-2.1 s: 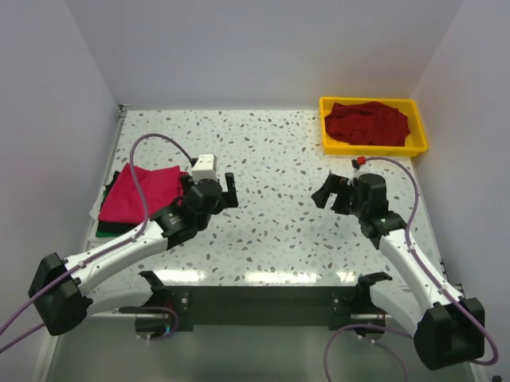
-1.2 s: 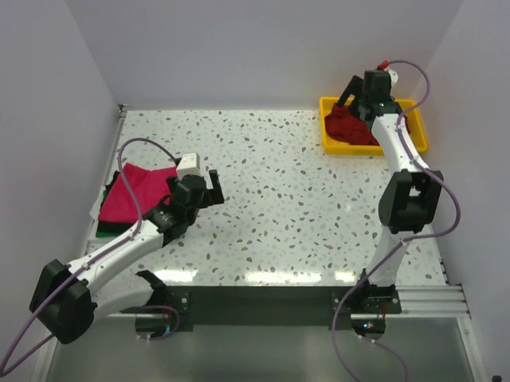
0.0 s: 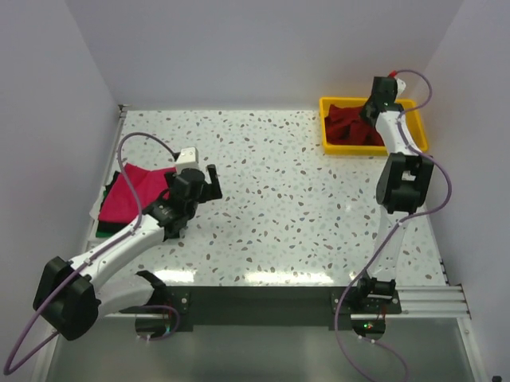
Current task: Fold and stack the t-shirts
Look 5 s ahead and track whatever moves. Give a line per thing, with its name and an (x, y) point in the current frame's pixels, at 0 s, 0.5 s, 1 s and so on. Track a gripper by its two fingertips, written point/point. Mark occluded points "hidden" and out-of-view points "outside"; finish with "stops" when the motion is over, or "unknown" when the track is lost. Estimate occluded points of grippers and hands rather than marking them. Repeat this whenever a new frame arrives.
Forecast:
dark red t-shirt: (364, 125) (326, 103) (281, 194) (290, 225) (290, 225) (290, 225) (287, 224) (282, 219) (287, 207) (292, 201) (288, 186)
robot's left gripper: (188, 186)/(216, 182) (185, 188)/(213, 184) (176, 199)/(203, 191) (203, 221)/(228, 221) (226, 230)/(247, 233) (243, 226)/(247, 227) (240, 209)/(240, 209) (198, 174)/(198, 174) (180, 166)/(180, 166) (200, 148)/(200, 148) (201, 126)/(201, 126)
robot's right gripper: (366, 115)/(366, 116) (318, 55)/(318, 55) (331, 137)/(339, 139) (342, 195)/(367, 206) (304, 236)/(329, 236) (302, 262)/(327, 261) (306, 273)/(317, 271) (331, 239)/(331, 239) (377, 188)/(377, 188) (376, 181)/(376, 181) (371, 158)/(371, 158)

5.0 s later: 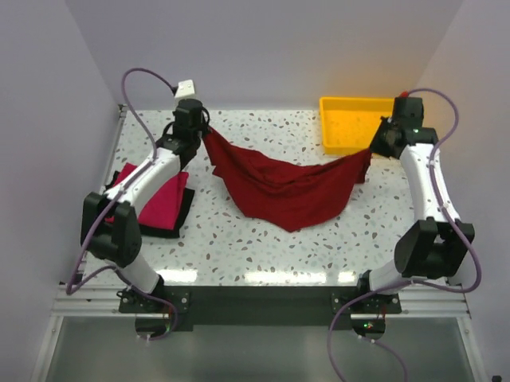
dark red t-shirt: (288, 185) (283, 120) (288, 186) (276, 83) (276, 169) (280, 194) (282, 197) (283, 200) (279, 202) (261, 202) (264, 198)
robot's left gripper: (199, 121)/(199, 121) (117, 77)/(117, 77) (135, 58)/(135, 58) (134, 20)/(134, 20) (140, 123)/(140, 123) (169, 160)/(197, 153) (221, 194)/(247, 195) (216, 202)/(242, 202) (236, 158)/(259, 159) (233, 147)/(256, 149) (222, 189)/(247, 191)
robot's right gripper: (373, 151)/(373, 151) (445, 90)/(445, 90) (416, 78)/(416, 78) (397, 46)/(397, 46) (376, 168)/(376, 168) (349, 206)/(375, 217) (293, 184)/(317, 184) (297, 207)/(322, 208) (246, 240)/(269, 237) (256, 213)/(281, 213) (283, 195)/(307, 198)

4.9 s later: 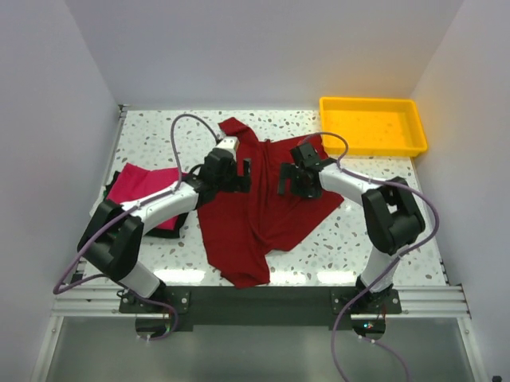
dark red t-shirt: (262, 199) (275, 188) (282, 180) (282, 180) (281, 180) (276, 184) (270, 189) (269, 192) (269, 192) (271, 179) (278, 156)
robot's left gripper: (224, 179)/(249, 182) (219, 183)/(243, 185) (225, 156)/(249, 158) (206, 208)/(232, 205) (212, 227)/(226, 222) (217, 228)/(217, 228) (199, 238)/(199, 238) (197, 243)/(197, 243) (196, 243)/(196, 243) (196, 190)/(196, 190) (137, 113)/(137, 113)
robot's right gripper: (281, 194)/(305, 197) (317, 192)/(340, 202) (330, 189)/(352, 200) (337, 190)/(361, 202) (338, 199)/(361, 211) (343, 204)/(367, 216) (356, 221)/(377, 238) (352, 231)/(365, 242) (357, 227)/(360, 230) (386, 171)/(386, 171) (462, 112)/(462, 112)

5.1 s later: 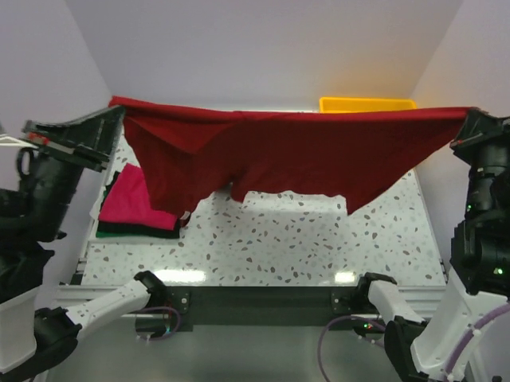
dark red t-shirt: (279, 153) (295, 194) (288, 214) (288, 213) (288, 214) (286, 217) (284, 220) (284, 220) (286, 218) (289, 210) (292, 204)
robot's left gripper: (122, 102)/(122, 102) (109, 68)/(109, 68) (215, 130)/(215, 130) (227, 129)/(227, 129) (222, 139)/(222, 139) (215, 163)/(215, 163) (203, 196)/(215, 193) (204, 169)/(230, 164) (217, 171)/(241, 168) (218, 157)/(241, 153) (219, 153)/(242, 149)
robot's right gripper: (477, 108)/(477, 108) (506, 110)/(506, 110) (389, 164)/(389, 164) (382, 165)/(382, 165) (383, 167)/(383, 167) (385, 177)/(385, 177) (375, 212)/(379, 214) (364, 189)/(389, 203) (351, 188)/(374, 200) (355, 173)/(378, 182) (357, 169)/(380, 178)

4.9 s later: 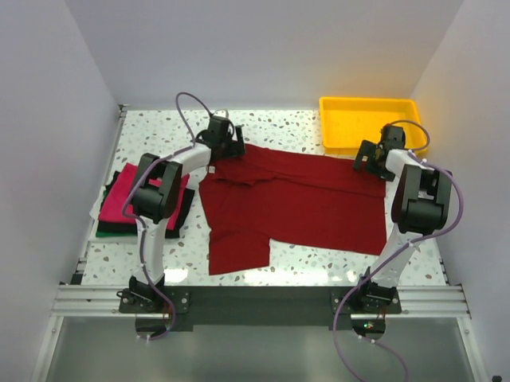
robot's left gripper: (220, 154)/(242, 150) (219, 147)/(243, 144) (237, 189)/(260, 188) (247, 187)/(260, 186) (247, 182)/(257, 181) (250, 183)/(250, 183) (254, 183)/(255, 183) (241, 196)/(266, 193) (241, 168)/(266, 165) (237, 199)/(261, 198) (240, 187)/(265, 187)
robot's right gripper: (357, 169)/(380, 177) (360, 161)/(384, 172) (340, 186)/(363, 196) (339, 186)/(362, 196) (339, 187)/(362, 197) (339, 188)/(362, 198) (339, 190)/(362, 200) (338, 193)/(361, 204) stops

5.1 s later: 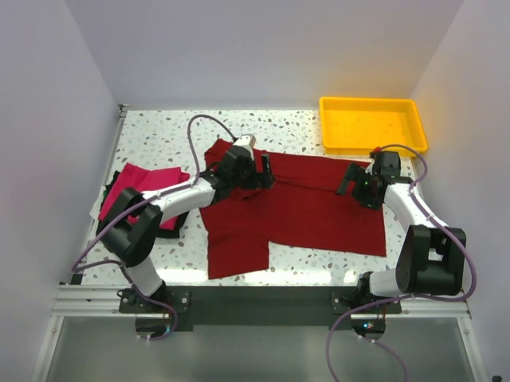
robot's left gripper: (251, 180)/(274, 180) (252, 194)/(275, 195) (248, 176)/(272, 177) (228, 173)/(251, 169) (230, 170)/(252, 167) (222, 169)/(247, 167) (203, 244)/(229, 242) (207, 271)/(232, 271) (222, 262)/(223, 262) (226, 257)/(226, 257) (226, 257)/(226, 257)
robot's right gripper: (336, 193)/(359, 203) (337, 193)/(360, 204) (339, 179)/(361, 188) (339, 177)/(361, 185) (340, 172)/(363, 179) (346, 174)/(370, 183) (347, 186)/(371, 197) (351, 189)/(375, 201) (352, 195)/(376, 208) (366, 202)/(387, 222) (363, 226)/(382, 248)

